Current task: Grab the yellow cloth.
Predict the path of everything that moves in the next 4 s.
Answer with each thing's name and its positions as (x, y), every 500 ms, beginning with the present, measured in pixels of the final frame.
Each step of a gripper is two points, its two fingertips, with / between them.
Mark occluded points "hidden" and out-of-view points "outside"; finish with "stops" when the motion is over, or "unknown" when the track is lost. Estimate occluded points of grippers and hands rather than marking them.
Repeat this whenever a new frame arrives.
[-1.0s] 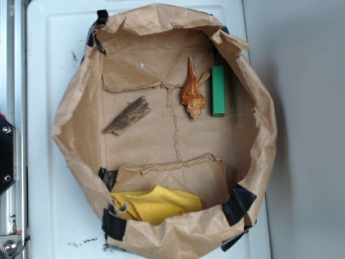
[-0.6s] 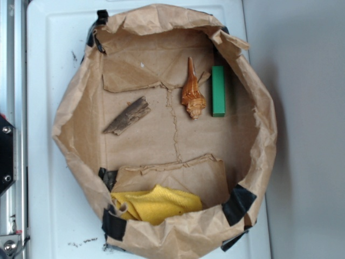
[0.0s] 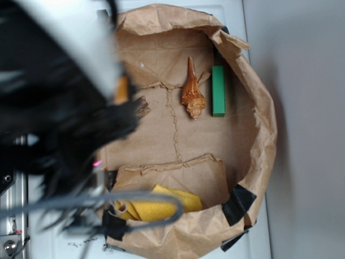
black robot gripper: (57, 116)/(111, 116) (138, 68)/(191, 68) (141, 75)/(193, 77) (128, 93)/(178, 96) (126, 117)/(173, 120) (140, 151)/(185, 154) (145, 169)/(181, 172) (148, 184)/(174, 186) (150, 199)/(166, 201)

